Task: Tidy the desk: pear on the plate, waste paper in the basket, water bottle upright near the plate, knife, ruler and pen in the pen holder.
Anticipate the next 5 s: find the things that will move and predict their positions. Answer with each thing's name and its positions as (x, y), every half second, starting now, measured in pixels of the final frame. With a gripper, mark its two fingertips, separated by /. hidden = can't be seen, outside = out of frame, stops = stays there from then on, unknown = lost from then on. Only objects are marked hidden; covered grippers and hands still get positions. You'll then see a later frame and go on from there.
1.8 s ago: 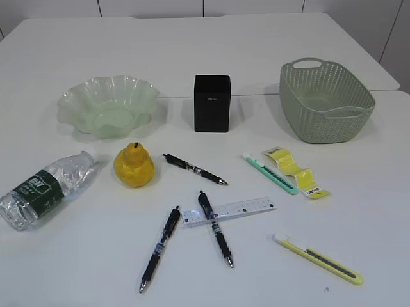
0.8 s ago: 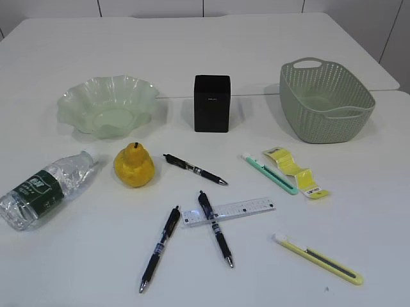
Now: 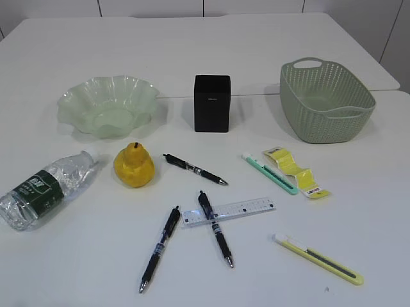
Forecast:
robot's left gripper: outside outside outside outside outside (74, 86)/(104, 100) (99, 108)/(126, 119) (119, 135)/(144, 147) (125, 141)/(149, 154) (127, 146)/(150, 160) (126, 146)/(148, 160)
robot's right gripper: outside outside outside outside (409, 110)/outside (393, 113)/outside (379, 114)/outside (376, 113)/outside (376, 111)/outside stops

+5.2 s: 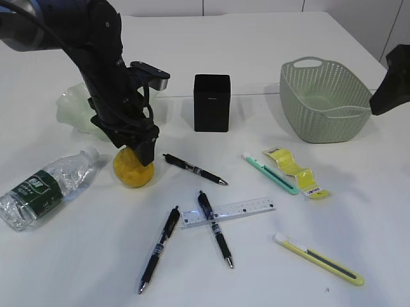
yellow pear: (134, 166) (135, 166) (136, 167) (137, 167) (136, 168) (136, 164) (131, 143) (124, 113) (116, 83) (96, 71) (90, 79)
robot's left gripper: (126, 146)/(148, 160) (127, 152)/(149, 166) (130, 154)/(147, 164) (127, 155)/(138, 163) (126, 156)/(136, 163) (123, 157)/(133, 163) (147, 139)/(158, 143) (147, 94)/(159, 97) (112, 62)/(125, 67) (75, 55)/(89, 59) (73, 69)/(88, 71)

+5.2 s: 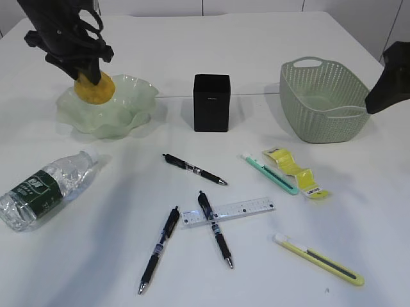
yellow pear: (94, 85) (104, 96) (106, 105) (103, 113) stops
robot's left gripper: (80, 76)/(94, 78) (95, 90)/(108, 92) (91, 100)/(104, 102) (92, 105)/(105, 106) (89, 105)/(103, 107) (84, 106)/(104, 108) (83, 101)/(104, 103) (64, 71)/(88, 73) (33, 29)/(59, 32) outside outside
robot's right gripper: (371, 108)/outside (371, 108)/outside (371, 108)/outside (370, 107)/outside (370, 106)/outside (370, 106)/outside (371, 108)/outside (371, 108)/outside (372, 113)/outside (356, 126)/(394, 130) (352, 128)/(390, 131)

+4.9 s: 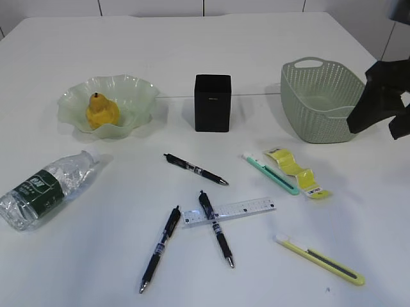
robot's right gripper: (353, 128)/(390, 132) (348, 136)/(385, 138) (348, 136)/(384, 138) (348, 137)/(383, 137) (330, 127)/(360, 125) (290, 140)/(316, 133) (281, 141)/(305, 133) (276, 140)/(300, 132) (273, 130)/(297, 122) (272, 139)/(295, 131) (271, 149)/(294, 141)

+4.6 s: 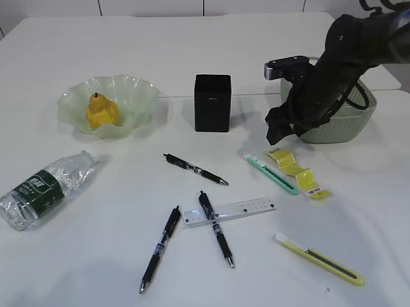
folded yellow waste paper: (297, 173) (297, 173) (297, 173) (297, 173) (297, 173) (297, 173) (297, 173) (297, 173) (297, 169) (300, 161) (302, 148)
robot's right gripper: (271, 141)/(295, 133) (272, 151)/(294, 143) (272, 163)/(295, 155) (274, 163)/(297, 155) (273, 162)/(296, 154) (272, 160)/(294, 152) (271, 160)/(294, 152) (273, 161)/(292, 154) (273, 163)/(291, 157) (278, 165)/(288, 161) (275, 153)/(286, 150)

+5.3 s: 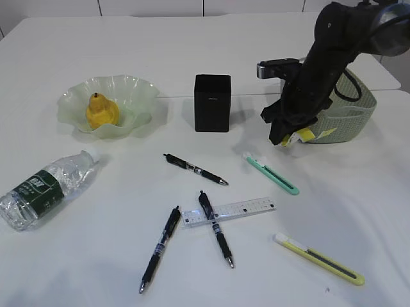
folded yellow waste paper: (302, 136) (309, 110) (323, 88) (336, 67) (345, 70) (353, 73) (349, 82) (318, 110) stops
robot's right gripper: (274, 141)/(285, 137) (268, 94)/(279, 92) (281, 77)/(293, 74) (312, 65)/(325, 62) (342, 55)/(356, 53) (331, 67)/(344, 66) (324, 74)/(341, 72) (320, 75)/(342, 73) (334, 42)/(359, 41) outside outside

